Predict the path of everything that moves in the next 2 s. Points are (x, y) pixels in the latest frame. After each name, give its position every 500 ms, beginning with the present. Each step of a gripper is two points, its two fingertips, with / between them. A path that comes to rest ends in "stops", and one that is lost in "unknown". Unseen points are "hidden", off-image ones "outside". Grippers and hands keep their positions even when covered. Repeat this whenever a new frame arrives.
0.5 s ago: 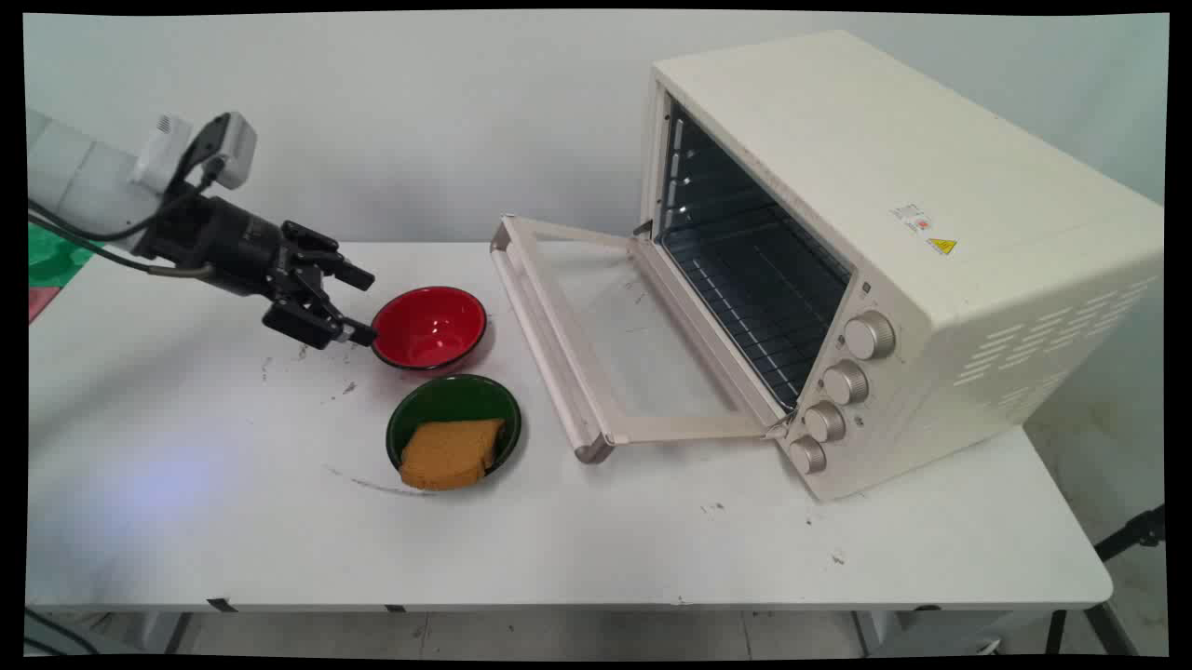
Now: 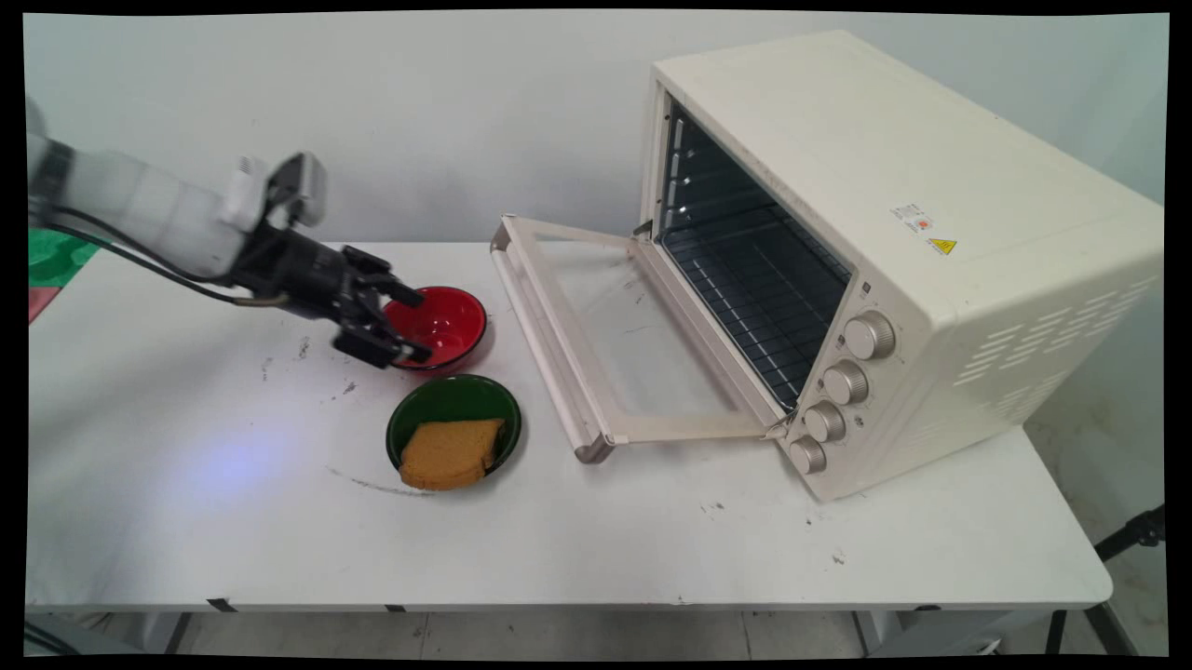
oven door with glass window: (628, 335) (628, 335) (628, 335) (635, 320) (665, 287)
black robot gripper: (421, 300)/(428, 356) (484, 319)/(495, 366) (521, 340)/(524, 354) (539, 318)/(539, 328) (577, 257)/(574, 268)

